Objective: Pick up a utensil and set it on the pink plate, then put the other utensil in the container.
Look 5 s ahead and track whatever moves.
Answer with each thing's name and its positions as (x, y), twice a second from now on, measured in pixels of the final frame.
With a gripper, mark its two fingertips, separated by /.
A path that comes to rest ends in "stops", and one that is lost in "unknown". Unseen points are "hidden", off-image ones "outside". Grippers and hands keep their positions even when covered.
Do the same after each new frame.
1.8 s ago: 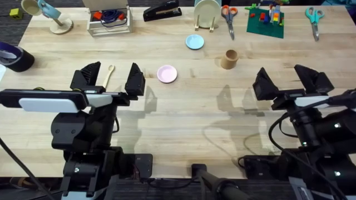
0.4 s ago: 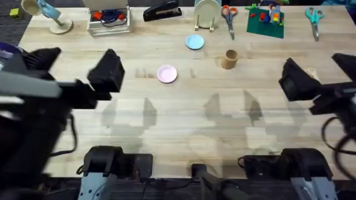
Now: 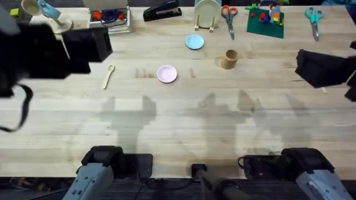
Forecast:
robot's left gripper: (42, 33)/(95, 34) (48, 48)/(98, 51) (42, 53)/(91, 61) (51, 54)/(98, 62) (54, 53)/(97, 62) (76, 63)/(107, 67) (90, 72)/(115, 77) (99, 77)/(121, 82) (101, 70)/(122, 74) (103, 65)/(124, 68) (103, 71)/(123, 74)
robot's right gripper: (304, 50)/(352, 43) (305, 47)/(351, 38) (305, 41)/(352, 32) stops

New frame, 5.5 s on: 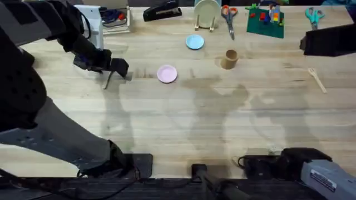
wooden spoon: (110, 77) (112, 77) (114, 77) (114, 77) (127, 58) (161, 56) (164, 62) (167, 69) (167, 67) (167, 73) (167, 74)
robot's left gripper: (102, 74)/(123, 76) (105, 76)/(118, 77) (113, 78)/(113, 78) (113, 76)/(113, 76) (127, 57)/(127, 57) (161, 54)/(161, 54) (171, 58)/(171, 58) (168, 69)/(168, 69) (167, 68)/(167, 68) (168, 72)/(168, 72) (168, 72)/(168, 72)

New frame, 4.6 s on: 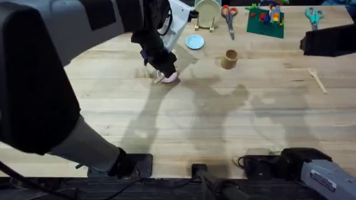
robot's left gripper: (167, 74)/(167, 74) (168, 72)/(168, 73) (168, 75)/(169, 75) (167, 74)/(169, 76) (166, 72)/(170, 75) (160, 56)/(177, 69) (157, 35)/(177, 52) (146, 36)/(171, 56) (165, 34)/(187, 54) (183, 35)/(201, 57) (196, 35)/(211, 59)

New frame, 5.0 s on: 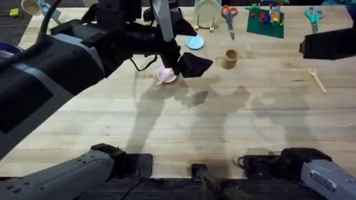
robot's right gripper: (304, 45)/(351, 36) (291, 56)/(331, 49) (320, 62)/outside (337, 66)/outside (316, 75)/(341, 71) (309, 77)/(332, 74) (306, 78)/(327, 75) (305, 77)/(327, 74) (303, 79)/(324, 76) stops

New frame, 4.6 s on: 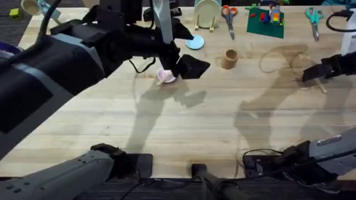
wooden fork: (317, 80) (318, 80) (319, 80) (317, 79) (321, 67) (345, 28) (333, 2) (293, 1) (267, 2) (257, 5) (244, 14)
robot's right gripper: (304, 79)/(324, 76) (303, 79)/(324, 76) (311, 78)/(321, 77) (315, 76)/(315, 76) (324, 63)/(324, 63) (347, 21)/(347, 21) outside outside outside outside (243, 10)/(243, 10)

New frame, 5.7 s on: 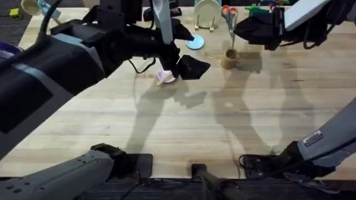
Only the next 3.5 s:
wooden fork: (234, 31) (235, 38) (232, 44) (226, 49) stops
robot's right gripper: (236, 28)/(236, 28) (238, 34)/(238, 34) (234, 42)/(234, 42) (233, 46)/(234, 40) (237, 38)/(237, 30) (247, 23)/(244, 14) (247, 20)/(248, 13) (253, 25)/(262, 19)

